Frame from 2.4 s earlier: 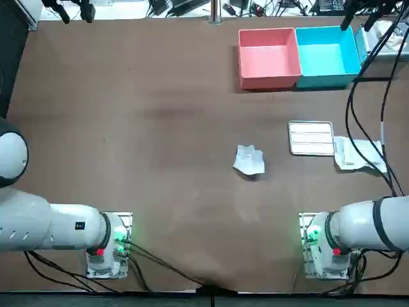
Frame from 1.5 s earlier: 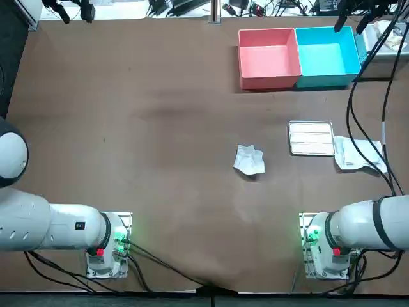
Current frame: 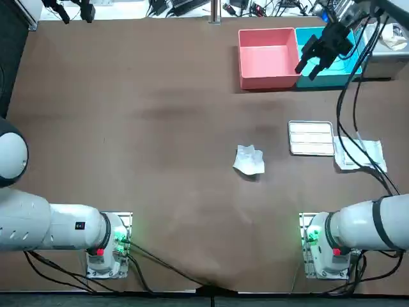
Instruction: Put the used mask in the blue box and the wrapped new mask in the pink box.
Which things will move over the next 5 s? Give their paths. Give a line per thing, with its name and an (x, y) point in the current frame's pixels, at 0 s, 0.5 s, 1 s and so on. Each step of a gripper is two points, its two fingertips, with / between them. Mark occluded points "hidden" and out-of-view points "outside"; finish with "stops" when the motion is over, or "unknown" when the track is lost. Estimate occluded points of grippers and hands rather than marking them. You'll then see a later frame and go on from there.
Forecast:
crumpled white mask: (249, 160) (249, 160) (249, 160) (249, 160) (249, 160) (249, 160) (249, 160) (249, 160) (249, 160) (249, 160) (251, 143)
right gripper: (297, 72)/(311, 79) (283, 93)/(297, 97) (271, 115)/(285, 117) (264, 130)/(277, 130) (260, 139)/(273, 138) (257, 145)/(270, 143) (255, 152)/(267, 149) (255, 158)/(266, 154) (256, 159)/(264, 156) (258, 159)/(262, 158) (261, 142)/(264, 141)

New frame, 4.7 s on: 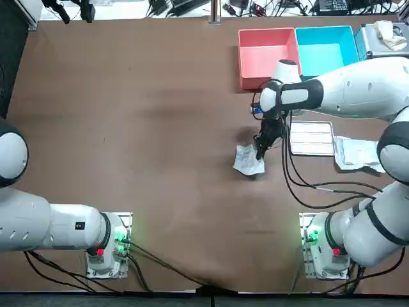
crumpled white mask: (249, 161) (252, 134) (273, 96) (294, 73) (314, 49) (326, 43) (334, 46) (330, 55) (327, 63) stops
right gripper: (258, 159)/(261, 158) (262, 134)/(265, 133) (284, 97)/(287, 97) (304, 75)/(307, 75) (324, 52)/(327, 53) (335, 47)/(338, 48) (341, 49)/(344, 51) (336, 52)/(343, 56) (331, 53)/(343, 59) (327, 50)/(345, 55) (325, 72)/(345, 73)

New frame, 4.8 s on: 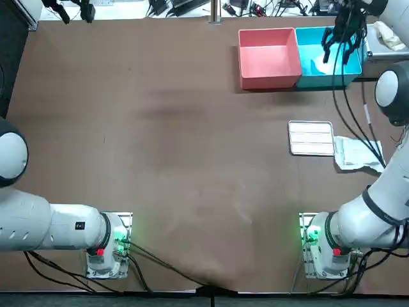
plastic-wrapped mask: (360, 154) (360, 154) (360, 154) (360, 154) (360, 154) (360, 154) (360, 154) (360, 155) (361, 154) (350, 138) (330, 94)
right gripper: (325, 63)/(344, 64) (327, 92)/(347, 90) (326, 123)/(346, 117) (327, 145)/(345, 140) (330, 150)/(348, 146) (334, 153)/(351, 151) (337, 154)/(352, 153) (341, 157)/(346, 157) (344, 156)/(348, 156) (347, 137)/(351, 137) (336, 94)/(340, 95)

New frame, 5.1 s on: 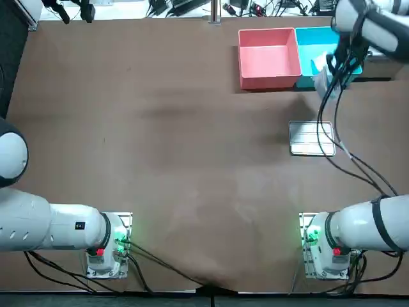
plastic-wrapped mask: (327, 86) (311, 42) (300, 43) (289, 45) (281, 50) (274, 55) (268, 60) (271, 62) (272, 65) (270, 68) (270, 68)
right gripper: (334, 86)/(337, 87) (317, 41)/(321, 42) (302, 39)/(306, 40) (287, 36)/(291, 38) (279, 45)/(283, 46) (271, 53)/(275, 54) (264, 59)/(268, 61) (264, 57)/(272, 61) (264, 51)/(277, 57) (271, 33)/(289, 39) (289, 18)/(309, 22)

